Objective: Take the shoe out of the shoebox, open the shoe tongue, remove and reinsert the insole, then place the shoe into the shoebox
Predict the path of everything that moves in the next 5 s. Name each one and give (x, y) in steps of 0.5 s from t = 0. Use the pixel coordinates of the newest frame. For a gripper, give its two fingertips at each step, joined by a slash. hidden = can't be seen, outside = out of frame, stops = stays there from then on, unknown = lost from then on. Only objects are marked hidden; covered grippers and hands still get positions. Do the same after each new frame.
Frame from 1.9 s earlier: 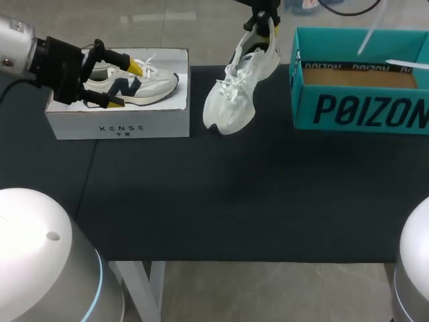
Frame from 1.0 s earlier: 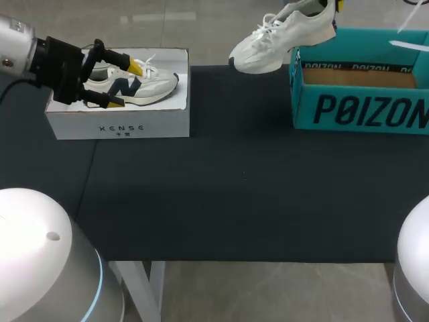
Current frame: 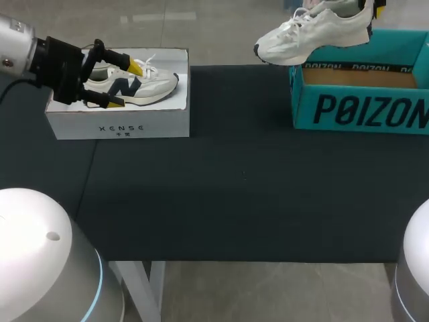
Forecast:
plain white sneaker: (315, 32) (330, 27) (365, 27) (368, 52) (371, 72) (375, 85) (376, 91) stops
left gripper: (142, 75)/(125, 106) (142, 75)/(125, 106) (142, 75)/(125, 106) (142, 75)/(125, 106) (142, 75)/(125, 106) (142, 75)/(125, 106) (142, 75)/(125, 106) (142, 75)/(125, 106) (142, 75)/(125, 106) (139, 75)/(120, 104) (130, 73)/(110, 100)
right gripper: (367, 18)/(377, 18) (382, 15)/(392, 15) (416, 23)/(425, 25) (417, 47)/(426, 48) (418, 70)/(427, 71) (416, 86)/(426, 88) (411, 93)/(426, 95) (408, 80)/(428, 82) (408, 55)/(428, 56) (407, 44)/(428, 45) (408, 46)/(428, 46)

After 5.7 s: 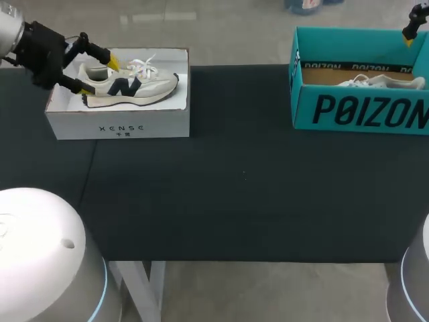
white sneaker with navy N logo: (126, 84) (126, 84) (126, 84) (126, 84) (126, 84) (126, 84) (126, 84) (126, 84) (126, 84) (125, 80) (125, 69)
left gripper: (119, 71)/(95, 94) (114, 58)/(85, 73) (110, 45)/(75, 53) (105, 46)/(69, 49) (99, 56)/(65, 58) (94, 66)/(61, 67) (94, 73)/(65, 73) (94, 78)/(69, 79) (92, 82)/(71, 85) (90, 83)/(74, 88) (87, 77)/(78, 81)

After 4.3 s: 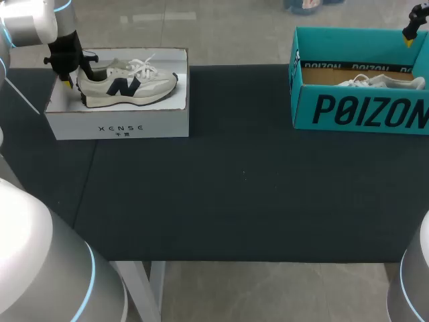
white sneaker with navy N logo: (125, 84) (125, 75) (126, 58) (133, 58) (143, 63) (152, 68) (175, 88) (201, 111) (221, 134) (229, 159) (233, 179)
left gripper: (92, 84)/(72, 89) (88, 82)/(77, 86) (86, 63)/(77, 68) (91, 62)/(83, 66) (98, 65)/(90, 69) (105, 68)/(96, 72) (126, 90)/(117, 93) (151, 116)/(141, 120) (169, 139)/(158, 143) (180, 163)/(170, 166) (190, 180)/(176, 181)

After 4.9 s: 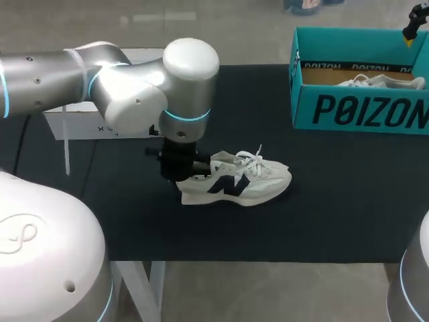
left gripper: (188, 182)/(178, 184) (199, 174)/(167, 171) (202, 160)/(165, 163) (200, 143)/(168, 158) (198, 125)/(172, 154) (187, 111)/(174, 146) (182, 115)/(176, 148) (169, 130)/(165, 160) (162, 149)/(164, 178) (168, 162)/(170, 188) (179, 164)/(181, 191)

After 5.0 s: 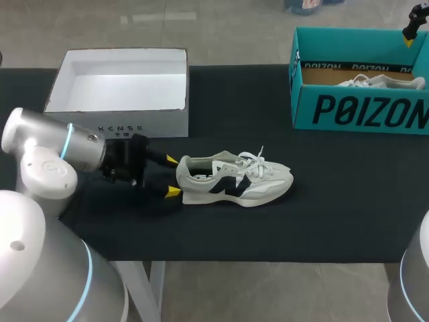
left gripper: (179, 164)/(181, 191) (186, 166)/(188, 192) (193, 168)/(195, 193) (196, 168)/(198, 192) (195, 165)/(197, 188) stops
right gripper: (409, 48)/(428, 47) (409, 48)/(428, 47) (409, 48)/(428, 47) (409, 48)/(428, 47) (406, 48)/(428, 46) (357, 62)/(395, 52) (357, 61)/(394, 52) (350, 60)/(387, 55) (317, 67)/(355, 69) (287, 76)/(326, 85) (266, 95)/(305, 105)

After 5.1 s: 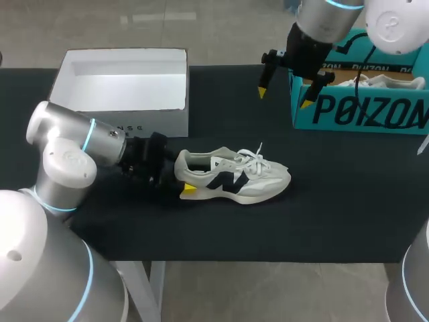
right gripper: (261, 99)/(300, 109) (255, 106)/(295, 114) (235, 120)/(275, 124) (216, 141)/(254, 142) (204, 156)/(242, 157) (205, 166)/(242, 162) (211, 167)/(247, 159) (226, 158)/(247, 154) (243, 152)/(249, 152) (257, 154)/(263, 154) (267, 166)/(274, 166)

